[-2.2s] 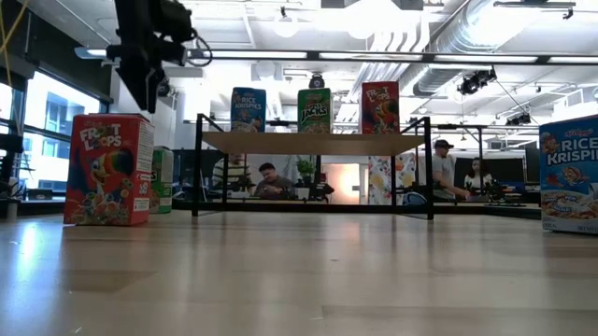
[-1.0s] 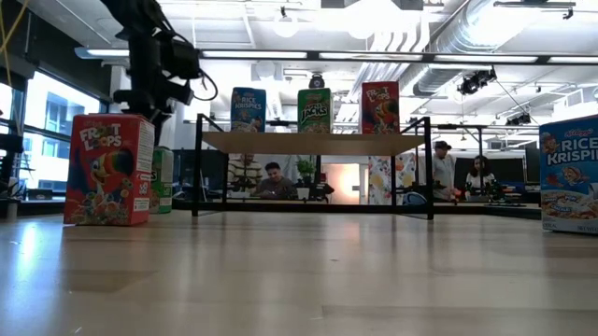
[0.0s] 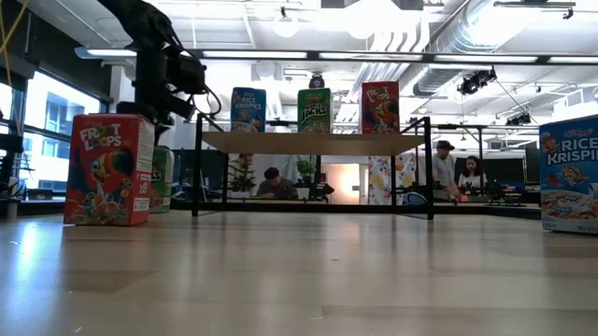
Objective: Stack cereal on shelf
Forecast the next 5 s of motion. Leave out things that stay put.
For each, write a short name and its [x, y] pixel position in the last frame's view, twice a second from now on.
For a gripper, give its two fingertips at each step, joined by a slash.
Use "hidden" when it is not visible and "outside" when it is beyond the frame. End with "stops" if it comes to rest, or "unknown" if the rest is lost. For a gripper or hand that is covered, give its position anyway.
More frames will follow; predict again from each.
green Apple Jacks cereal box: [153, 179] [135, 173] [132, 149] [155, 107] [191, 55] [210, 58] [246, 46] [265, 32] [284, 18] [305, 0] [307, 0]
robot's left gripper: [151, 157]/[146, 158] [138, 145]/[136, 145] [124, 120]/[121, 119] [154, 89]/[151, 87] [190, 32]/[188, 29] [210, 34]/[207, 30] [241, 17]/[239, 11] [251, 7]/outside outside outside outside

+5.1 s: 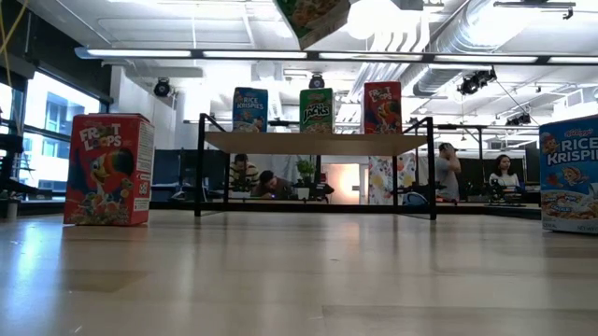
green Apple Jacks cereal box: [307, 0] [307, 0] [307, 0] [310, 3] [319, 26] [331, 36] [338, 18] [332, 22] [326, 42] [323, 64] [318, 82]
robot's left gripper: outside outside outside outside outside outside [257, 7]/[266, 2] stops
robot's right gripper: outside outside outside outside outside/[309, 5] [322, 8]/[324, 18] outside outside/[332, 9] [329, 16]/[328, 26] [327, 39]/[328, 46] [320, 58]/[322, 65]

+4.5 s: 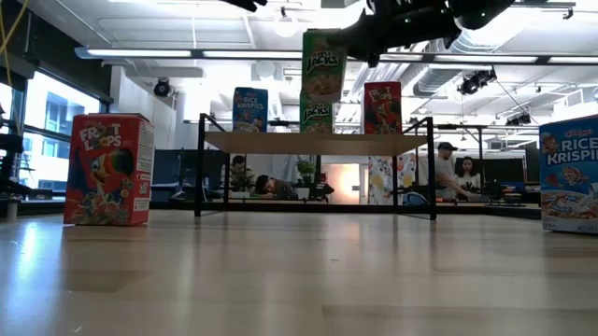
green Apple Jacks cereal box: [323, 65] [318, 83] [314, 94] [314, 96] [317, 99] [322, 102] stops
robot's right gripper: [327, 39]/[328, 47] [320, 59]/[321, 65] [316, 70]/[319, 76] [314, 71]/[317, 76] [313, 73]/[317, 79] [313, 73]/[318, 80] [310, 64]/[317, 73] [309, 37]/[315, 48] [331, 36]/[340, 45] [340, 64]/[355, 75] [325, 91]/[343, 100]

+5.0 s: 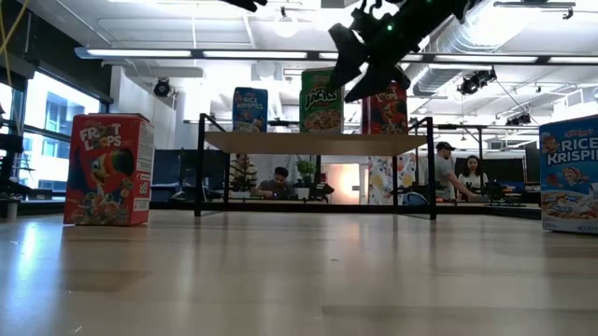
robot's right gripper: [325, 91]/[343, 100] [317, 94]/[335, 104] [317, 90]/[336, 102] [300, 79]/[318, 96] [287, 98]/[306, 113] [292, 106]/[311, 118] [296, 110]/[314, 121] [294, 103]/[311, 116] [291, 84]/[308, 99] [338, 53]/[356, 73] [421, 29]/[434, 55]

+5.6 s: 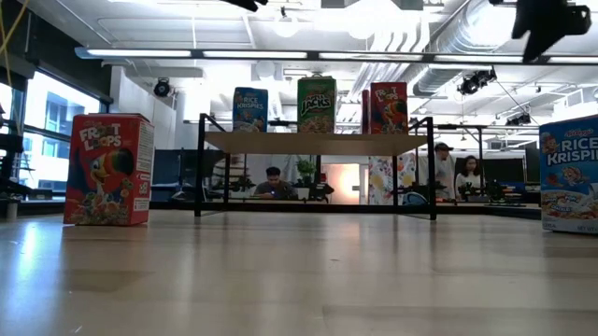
blue Rice Krispies cereal box: [579, 175] [579, 175] [579, 175] [580, 175] [581, 174] [576, 153] [539, 107] [477, 79] [426, 72] [380, 58] [334, 43]
robot's left gripper: [257, 9]/[266, 3] [257, 9]/[266, 3] [257, 9]/[266, 3] [257, 9]/[266, 3] [257, 9]/[266, 3] [257, 9]/[266, 3] [257, 9]/[266, 3] [257, 9]/[266, 3] [267, 1]/outside outside outside
robot's right gripper: [515, 40]/[527, 63] [561, 73]/[575, 93] outside outside outside outside [571, 63]/[582, 78] [493, 41]/[505, 57] [448, 35]/[456, 53] [396, 32]/[401, 50] [361, 13]/[360, 33]

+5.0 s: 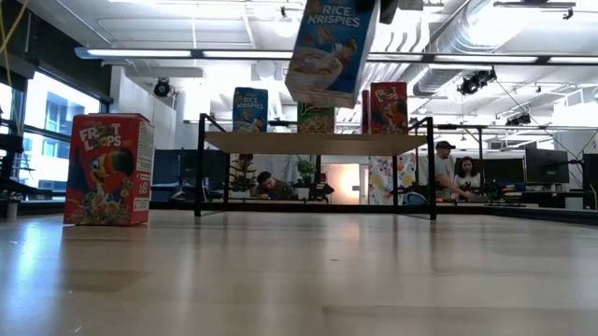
blue Rice Krispies cereal box: [334, 43] [338, 48] [339, 58] [329, 61] [317, 56] [313, 50] [305, 42] [300, 35] stops
robot's left gripper: outside [292, 23]/outside [310, 13]/outside [313, 10]/outside [313, 7]/outside [312, 7]/outside [308, 12]/outside [310, 14]/outside [310, 11]/outside [310, 11]/outside [300, 8]/outside
robot's right gripper: [361, 13]/[360, 33] [365, 16]/[362, 35] [366, 29]/[363, 47] [354, 24]/[351, 42] [345, 22]/[345, 41] [343, 13]/[342, 34] [336, 4]/[336, 26] [331, 1]/[331, 23] outside/[332, 22] outside/[333, 27] outside/[336, 19]

